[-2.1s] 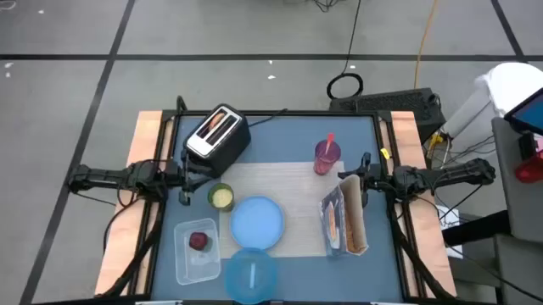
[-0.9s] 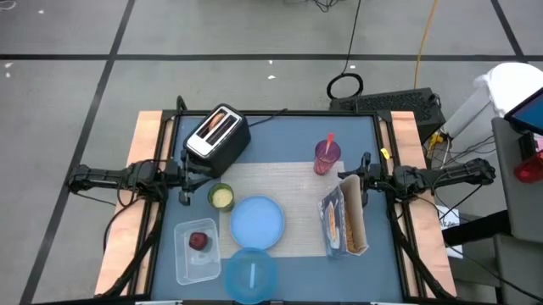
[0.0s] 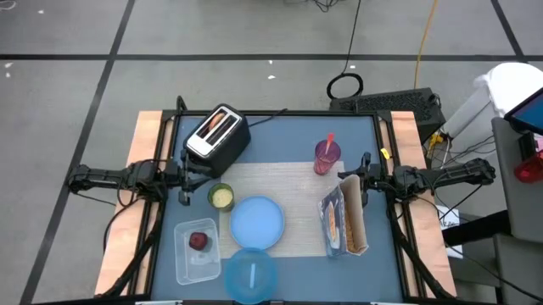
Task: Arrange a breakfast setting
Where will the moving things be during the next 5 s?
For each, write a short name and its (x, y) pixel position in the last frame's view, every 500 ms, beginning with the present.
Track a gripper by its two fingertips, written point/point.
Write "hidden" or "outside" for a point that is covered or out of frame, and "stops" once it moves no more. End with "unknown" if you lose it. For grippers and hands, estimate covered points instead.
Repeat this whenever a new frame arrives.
robot's left gripper: (212, 171)/(212, 179) (210, 164)/(210, 175) (190, 155)/(181, 176) (218, 162)/(209, 186) (267, 192)/(261, 215) (268, 229)/(261, 251) (271, 236)/(267, 257) (275, 238)/(270, 259) (269, 243)/(264, 261) (266, 248)/(264, 255) (265, 252)/(265, 252)

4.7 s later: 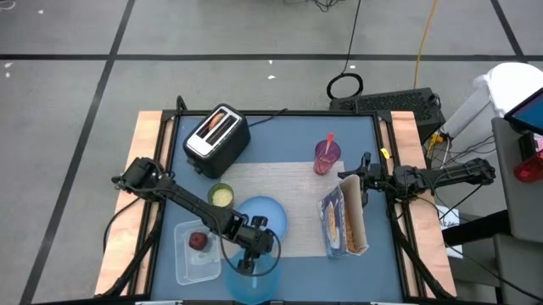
translucent blue bowl: (253, 277) (254, 278) (267, 245) (280, 213) (291, 185) (291, 180) stops
pale plastic spoon: (255, 276) (255, 279) (268, 246) (280, 214) (290, 187) (290, 183) stops
robot's left gripper: (266, 250)/(265, 253) (264, 254)/(263, 255) (280, 241)/(280, 241) (294, 191)/(294, 192) (285, 159)/(285, 159) (282, 157)/(283, 158) (281, 160)/(281, 160) (279, 158)/(282, 162) (278, 153)/(285, 163) (282, 141)/(287, 154) (297, 150)/(300, 168)

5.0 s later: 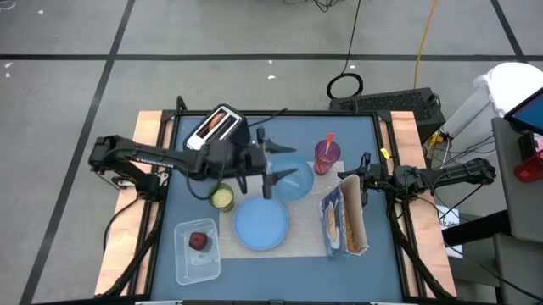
blue cereal box: (343, 218) (343, 218) (343, 218) (343, 218) (343, 217) (340, 218) (336, 220) (336, 221) (334, 214) (328, 204) (322, 193)
robot's left gripper: (297, 150)/(300, 168) (326, 175)/(325, 195) (345, 199)/(338, 215) (345, 200)/(336, 212) (346, 197)/(337, 208) (340, 198)/(330, 207) (329, 207)/(325, 210) (325, 210)/(325, 210) (321, 205)/(321, 205) (314, 199)/(314, 199) (306, 179)/(306, 179)
robot's right gripper: (338, 175)/(338, 174) (338, 175)/(338, 174) (338, 175)/(338, 174) (338, 175)/(338, 174) (338, 175)/(338, 174) (338, 175)/(338, 174) (338, 175)/(338, 174) (338, 175)/(338, 174) (338, 177)/(339, 170) (339, 179)/(341, 163) (338, 180)/(341, 163)

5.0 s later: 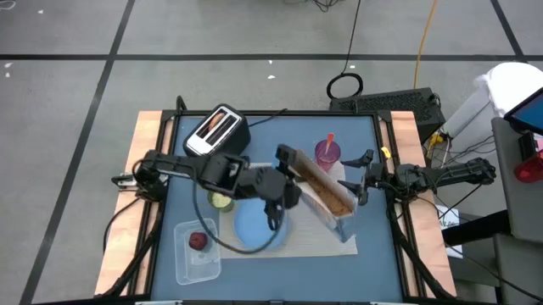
blue cereal box: (322, 193) (326, 181) (330, 169) (334, 157) (334, 157) (333, 156) (335, 156) (339, 157) stops
robot's left gripper: (306, 179)/(306, 179) (301, 147)/(301, 147) (305, 135)/(305, 136) (308, 133)/(308, 133) (308, 133)/(308, 133) (308, 133)/(308, 133) (308, 133)/(308, 133) (308, 133)/(308, 133) (310, 126)/(310, 126) stops

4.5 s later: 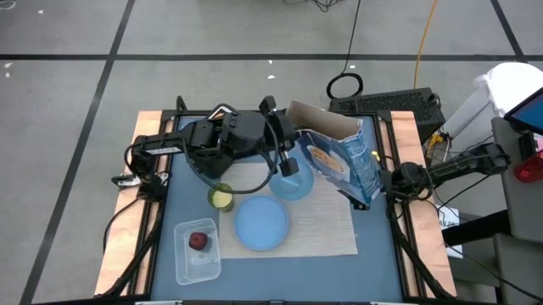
robot's left gripper: (310, 126)/(310, 126) (310, 125)/(310, 125) (314, 128)/(314, 128) (321, 137)/(321, 137) (321, 137)/(321, 137) (320, 141)/(320, 142) (317, 137)/(320, 147) (303, 140)/(306, 150) (297, 147)/(299, 156) (295, 149)/(298, 159) (291, 155)/(294, 164)
robot's right gripper: (338, 190)/(340, 163) (342, 186)/(345, 159) (346, 178)/(352, 151) (347, 179)/(350, 152) (348, 181)/(350, 155) (347, 178)/(349, 158) (344, 180)/(345, 160) (341, 179)/(341, 161) (338, 179)/(340, 161) (336, 181)/(337, 164) (337, 182)/(338, 165)

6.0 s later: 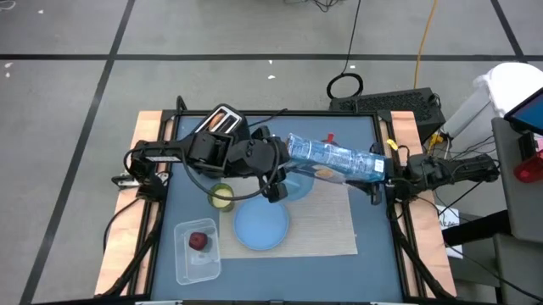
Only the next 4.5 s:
robot's left gripper: (293, 159)/(296, 168) (294, 161)/(298, 170) (294, 168)/(297, 177) (294, 175)/(297, 183) (293, 175)/(297, 184) (294, 175)/(297, 184) (297, 173)/(300, 181) (293, 176)/(297, 184) stops
robot's right gripper: (347, 179)/(347, 162) (353, 182)/(352, 165) (359, 181)/(358, 164) stops

